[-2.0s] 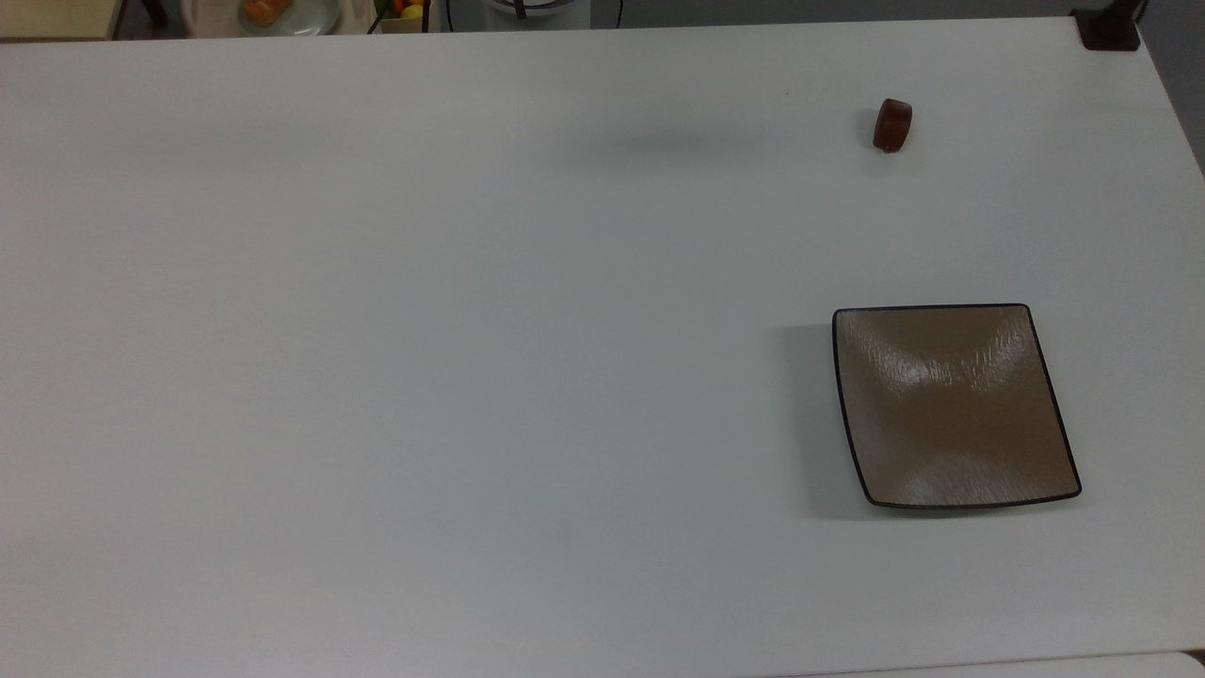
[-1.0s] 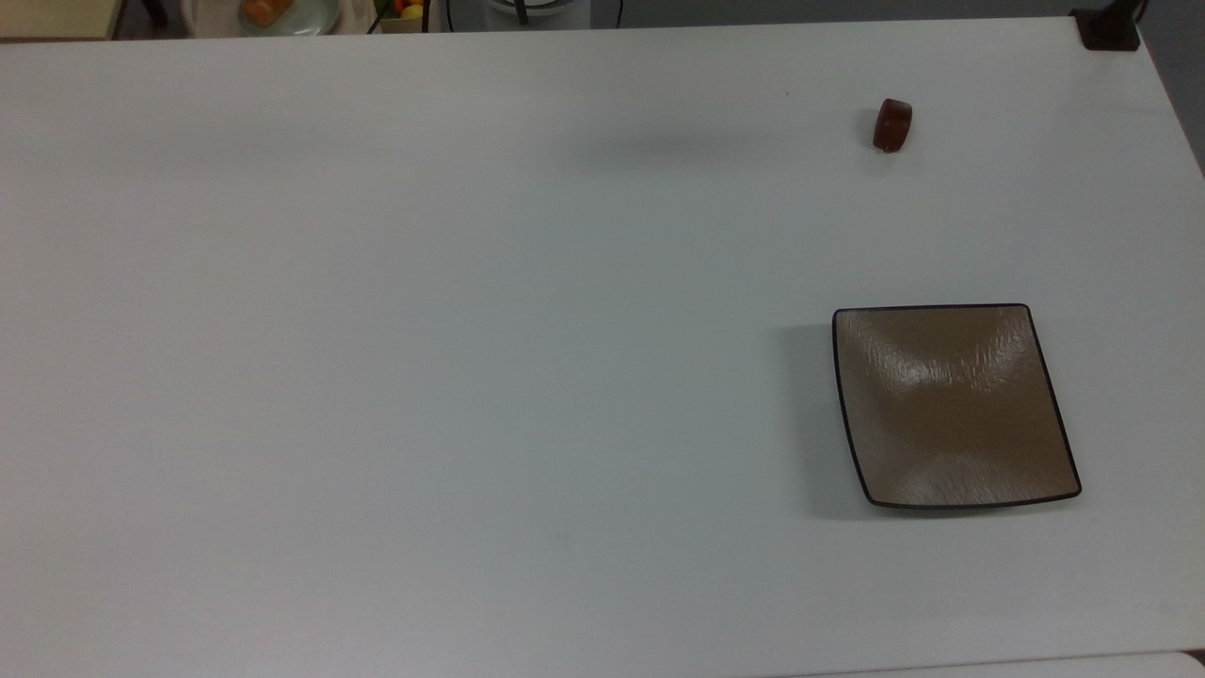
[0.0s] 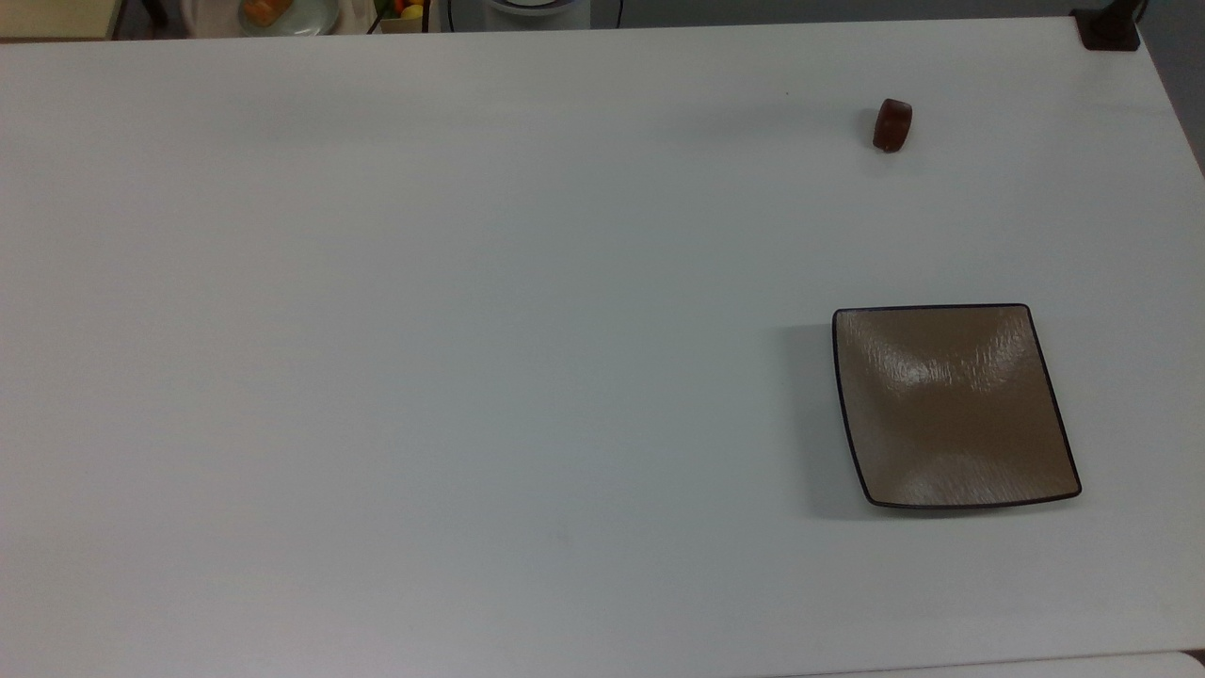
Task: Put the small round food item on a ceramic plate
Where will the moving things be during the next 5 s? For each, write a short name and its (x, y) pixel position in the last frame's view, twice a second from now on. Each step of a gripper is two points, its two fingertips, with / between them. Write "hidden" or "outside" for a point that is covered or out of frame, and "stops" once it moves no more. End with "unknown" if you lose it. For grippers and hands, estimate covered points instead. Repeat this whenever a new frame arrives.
gripper: outside outside outside (906, 4)/(994, 5) (890, 41)/(970, 47) (876, 75)/(952, 84) (877, 99)/(952, 106) (874, 111)/(947, 118) (877, 128)/(922, 131) (893, 132)/(905, 133) (892, 137)/(901, 137)

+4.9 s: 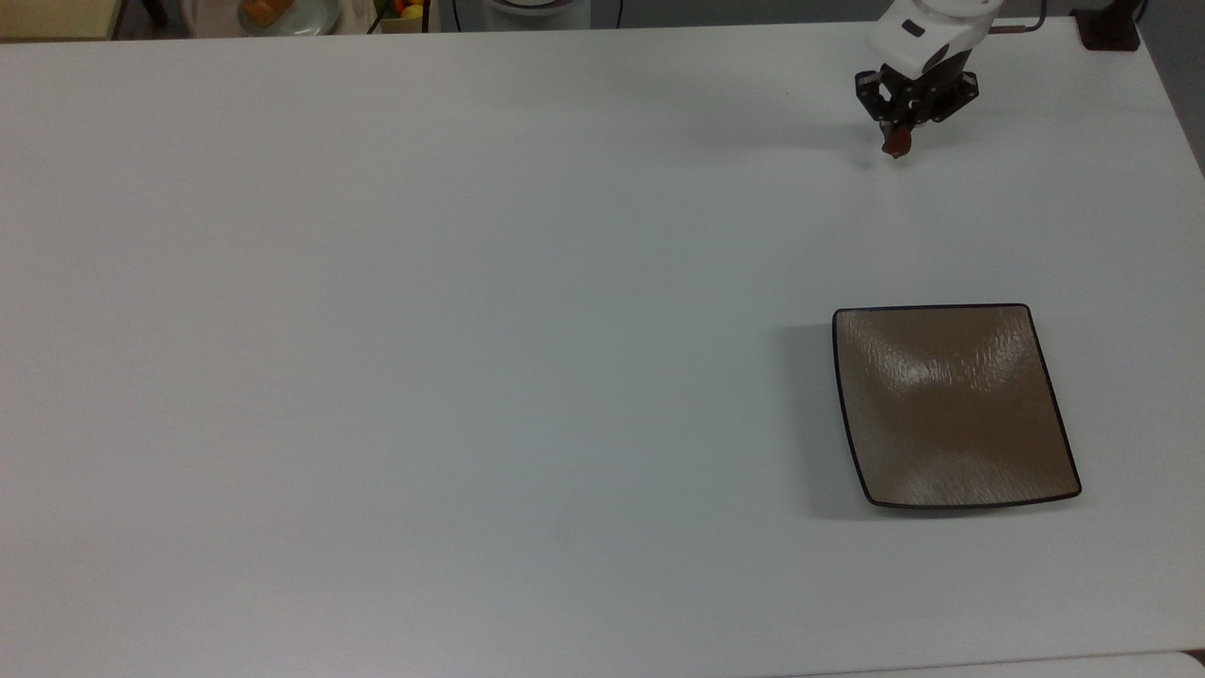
small reddish-brown food item: (898, 132) (900, 135) (883, 132) (895, 174) (910, 267) (934, 338) (950, 379) (951, 396) (958, 405) stops
gripper: (894, 137)/(904, 137) (891, 139)/(901, 139) (871, 134)/(882, 132) (882, 172)/(893, 170) (898, 271)/(910, 269) (924, 344)/(935, 341) (940, 385)/(950, 382) (935, 405)/(954, 400) (916, 409)/(980, 394) (907, 405)/(994, 384) (915, 362)/(1010, 341)

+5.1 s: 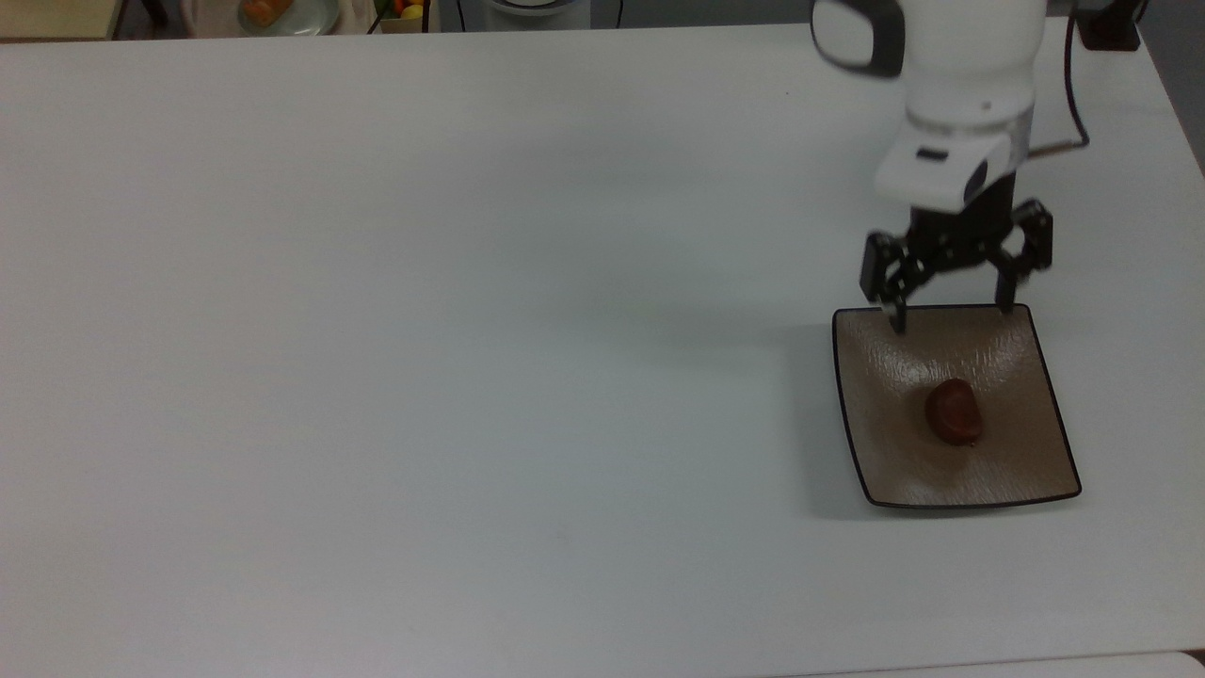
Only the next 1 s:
gripper: (902, 329)/(999, 310) (744, 62)/(855, 63) outside

